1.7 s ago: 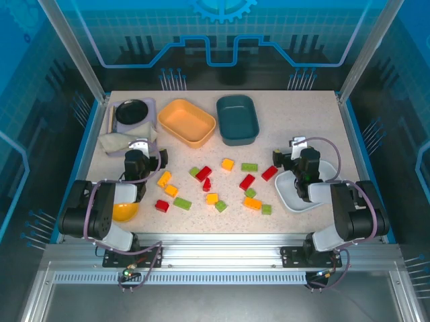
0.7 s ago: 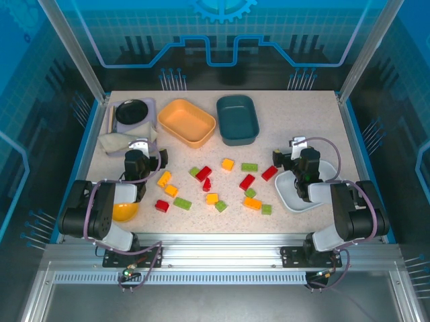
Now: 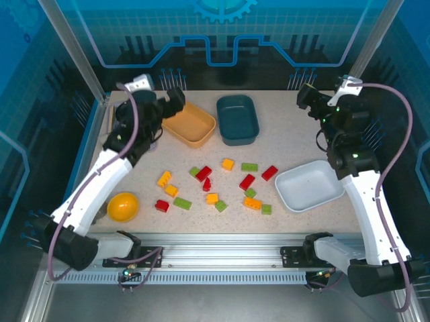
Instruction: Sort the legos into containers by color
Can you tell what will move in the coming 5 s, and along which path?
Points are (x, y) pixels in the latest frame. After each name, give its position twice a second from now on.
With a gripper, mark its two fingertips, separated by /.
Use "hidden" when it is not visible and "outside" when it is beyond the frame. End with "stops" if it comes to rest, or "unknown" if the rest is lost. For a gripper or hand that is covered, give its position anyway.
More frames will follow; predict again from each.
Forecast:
orange container: (187, 123) (188, 125) (190, 128) (191, 131) (190, 135) stops
teal container: (238, 120) (238, 120) (238, 120) (237, 124) (234, 132) (232, 140) stops
white container: (310, 186) (310, 186) (310, 186) (310, 186) (310, 186) (310, 186) (310, 186) (310, 186) (309, 184) (300, 169) (281, 131)
small orange lego brick: (228, 164) (228, 164) (228, 164) (227, 166) (226, 169) (226, 173) stops
robot's left gripper: (151, 101)/(175, 92) (191, 123)/(202, 117) (195, 140)/(203, 136) (177, 149)/(184, 145) (174, 145)/(183, 141) (173, 145)/(182, 140) (179, 155)/(190, 149) (204, 173)/(216, 170) (206, 174)/(218, 170) (204, 172)/(216, 169) (217, 172)/(224, 169)
robot's right gripper: (307, 88)/(333, 97) (270, 130)/(286, 136) (255, 127)/(268, 133) (253, 128)/(261, 131) (253, 134)/(256, 135) (251, 156)/(252, 156) (252, 147)/(265, 152) (307, 194)/(317, 208) (306, 203)/(310, 208) (316, 186)/(317, 187) (298, 143)/(299, 143)

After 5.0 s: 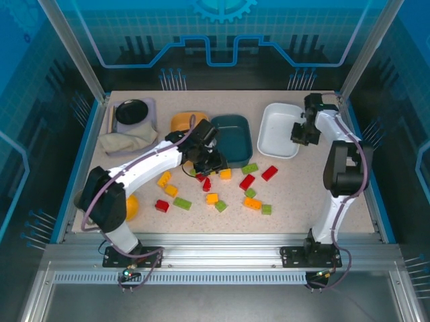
teal container: (230, 141) (229, 140) (227, 135) stops
white container: (281, 131) (274, 134) (268, 134) stops
robot's left gripper: (217, 172)/(224, 169) (230, 167)/(236, 165) (229, 160)/(235, 157) (227, 152)/(234, 150) (206, 137)/(214, 132) (180, 161)/(194, 152) (177, 171)/(190, 161) (177, 170)/(190, 161) (193, 161)/(206, 153) (202, 146)/(216, 136) (185, 164)/(199, 153)
robot's right gripper: (297, 143)/(298, 143) (288, 148)/(289, 148) (284, 145)/(285, 145) (282, 141)/(287, 142) (282, 138)/(286, 138) (268, 161)/(284, 166) (264, 171)/(277, 179) (266, 174)/(272, 178) (270, 165)/(276, 168) (260, 137)/(267, 139) (257, 128)/(270, 131)

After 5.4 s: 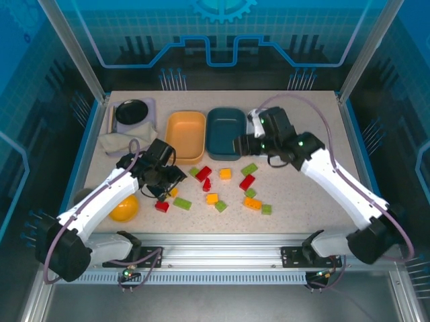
long green lego brick: (182, 203) (182, 203) (182, 203) (183, 201) (185, 182) (185, 139) (190, 143) stops
robot's left gripper: (170, 195)/(182, 181) (176, 211)/(186, 196) (182, 210)/(189, 199) (182, 209)/(187, 202) (184, 189)/(190, 182) (184, 139)/(191, 134) (184, 148)/(196, 142) (181, 137)/(196, 127) (178, 176)/(194, 166) (178, 179)/(193, 168) (176, 187)/(190, 176)
robot's right gripper: (238, 144)/(253, 141) (218, 197)/(230, 185) (218, 195)/(231, 183) (220, 191)/(233, 181) (226, 180)/(240, 173) (230, 160)/(245, 158) (239, 167)/(255, 168) (246, 202)/(265, 193) (245, 208)/(258, 198) (246, 210)/(254, 203) (245, 210)/(251, 205)

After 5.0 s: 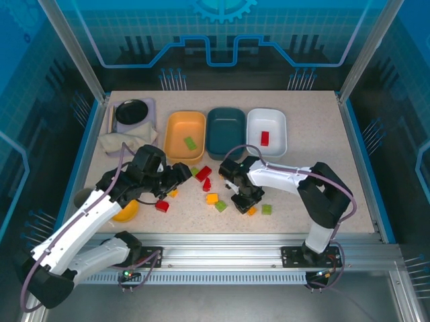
long orange lego brick: (249, 207) (239, 179) (230, 151) (226, 140) stops
long orange lego brick: hidden hidden (164, 179) (164, 179) (164, 179) (164, 179) (163, 180) (163, 180) (188, 161) (218, 139) (219, 145)
robot's left gripper: (176, 187)/(190, 176) (182, 164)/(195, 151) (176, 151)/(189, 138) (168, 162)/(181, 149) (156, 179)/(171, 169) (156, 179)/(171, 176) (160, 177)/(169, 176) (161, 181)/(166, 180) (163, 154)/(169, 152) (216, 137)/(221, 136) (213, 146)/(223, 145)
robot's right gripper: (245, 210)/(251, 205) (229, 148)/(236, 147) (221, 142)/(230, 141) (220, 124)/(233, 124) (209, 175)/(223, 165) (213, 182)/(228, 174) (211, 182)/(226, 175) (209, 181)/(224, 174) (220, 162)/(236, 157) (247, 138)/(265, 141) (249, 145)/(267, 148)

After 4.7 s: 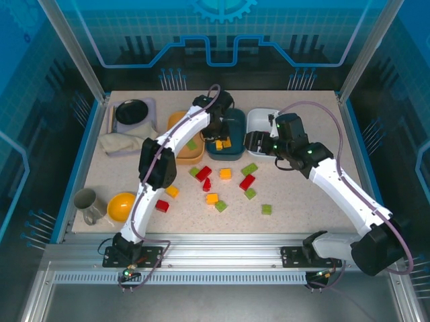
small red lego brick: (162, 206) (162, 206) (162, 206) (162, 206) (162, 206) hidden hidden (259, 146) (257, 147) hidden (256, 148)
robot's left gripper: (216, 142)/(221, 141) (213, 143)/(225, 141) (169, 152)/(184, 143) (126, 202)/(137, 189) (119, 208)/(130, 195) (119, 208)/(130, 195) (165, 191)/(176, 180) (202, 169)/(214, 160) (203, 173)/(216, 164) (182, 185)/(192, 175) (187, 178)/(197, 168)
robot's right gripper: (248, 139)/(266, 142) (249, 147)/(267, 149) (210, 185)/(224, 174) (162, 218)/(172, 203) (156, 212)/(166, 199) (161, 208)/(166, 202) (211, 156)/(218, 153) (258, 142)/(265, 143) (251, 143)/(264, 146) (233, 148)/(246, 146) (234, 163)/(247, 160)

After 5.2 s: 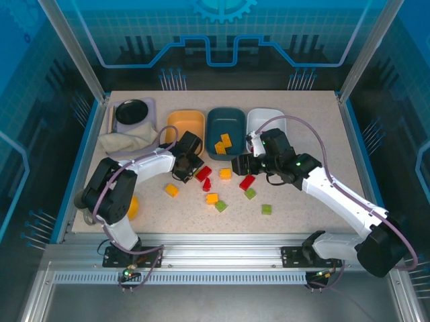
small green lego brick: (195, 172) hidden hidden hidden (180, 147) (181, 149) (182, 151) (182, 151) (182, 151) hidden hidden
curved red lego piece: (207, 185) (207, 185) (207, 185) (207, 185) (207, 185) (207, 185) (207, 185) hidden hidden hidden (267, 147)
robot's left gripper: (188, 176)/(197, 166) (191, 178)/(198, 171) (185, 182)/(191, 177) (176, 147)/(182, 143) (176, 152)/(184, 149) (171, 143)/(184, 136) (162, 177)/(177, 167) (160, 182)/(174, 172) (162, 183)/(176, 173) (198, 166)/(212, 158) (213, 151)/(227, 144)
robot's right gripper: (233, 164)/(247, 160) (233, 165)/(247, 161) (233, 165)/(246, 162) (225, 158)/(238, 153) (220, 156)/(234, 153) (209, 180)/(224, 175) (197, 184)/(210, 182) (203, 188)/(212, 187) (206, 187)/(212, 186) (253, 147)/(259, 147) (266, 150)/(271, 151)

